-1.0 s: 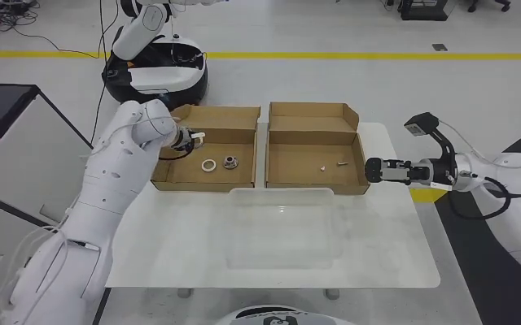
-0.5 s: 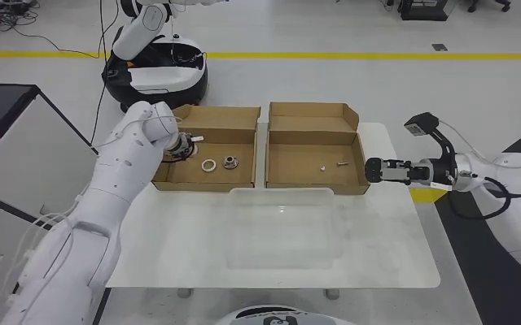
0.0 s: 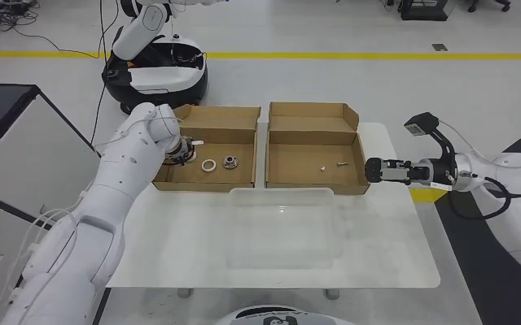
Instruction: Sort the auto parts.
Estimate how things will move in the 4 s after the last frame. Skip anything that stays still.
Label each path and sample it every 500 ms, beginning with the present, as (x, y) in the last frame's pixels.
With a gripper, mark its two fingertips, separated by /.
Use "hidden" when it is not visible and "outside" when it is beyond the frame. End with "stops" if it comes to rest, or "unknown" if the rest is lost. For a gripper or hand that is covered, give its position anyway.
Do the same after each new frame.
robot's left gripper: (184, 160)/(184, 160) (183, 163)/(184, 163) (177, 167)/(191, 162) (171, 164)/(199, 154) (184, 151)/(222, 140) (196, 153)/(222, 145) (190, 151)/(196, 149) stops

